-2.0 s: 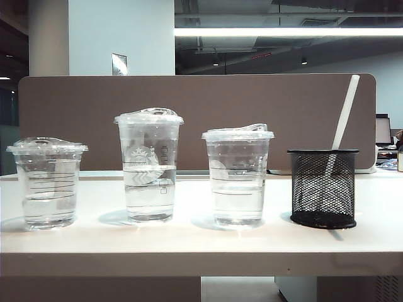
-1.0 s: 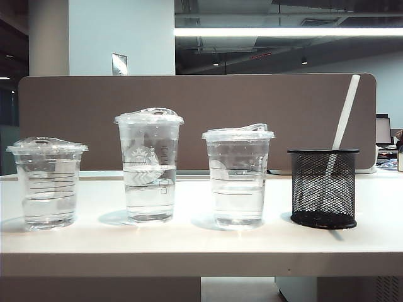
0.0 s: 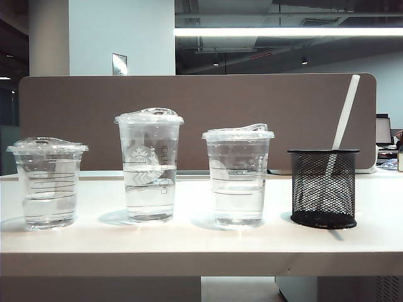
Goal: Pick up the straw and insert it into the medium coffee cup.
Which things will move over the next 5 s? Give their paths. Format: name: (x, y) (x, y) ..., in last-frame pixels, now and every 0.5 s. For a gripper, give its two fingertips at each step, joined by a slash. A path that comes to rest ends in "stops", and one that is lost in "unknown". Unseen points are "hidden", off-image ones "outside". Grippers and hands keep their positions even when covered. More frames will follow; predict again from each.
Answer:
white straw: (337, 144) (337, 144) (337, 144) (334, 141) (329, 134) (329, 137) (323, 119) (306, 42) (285, 40) (270, 40) (270, 49)
black mesh pen holder: (323, 188) (323, 188) (323, 188) (323, 188) (323, 188) (314, 188) (312, 188) (300, 186) stops
robot's right gripper: outside outside (356, 119)/(378, 122) (320, 117)/(343, 120) (325, 121)/(333, 123) (327, 121)/(332, 122) (318, 102)/(323, 102) outside outside outside (270, 2)/(274, 4)

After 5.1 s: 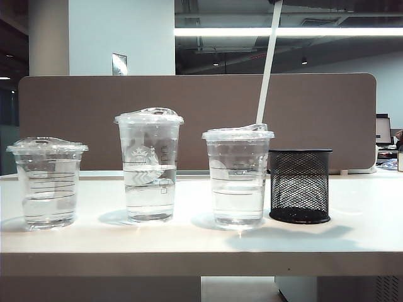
white straw: (270, 50) (261, 79) (258, 104) (258, 127) (258, 139) stops
robot's right gripper: (269, 5)/(273, 6) (256, 49)/(260, 50) (237, 9)/(265, 19) outside outside (399, 29)/(400, 30) (391, 129)/(392, 129) (391, 128)/(392, 129) outside outside outside

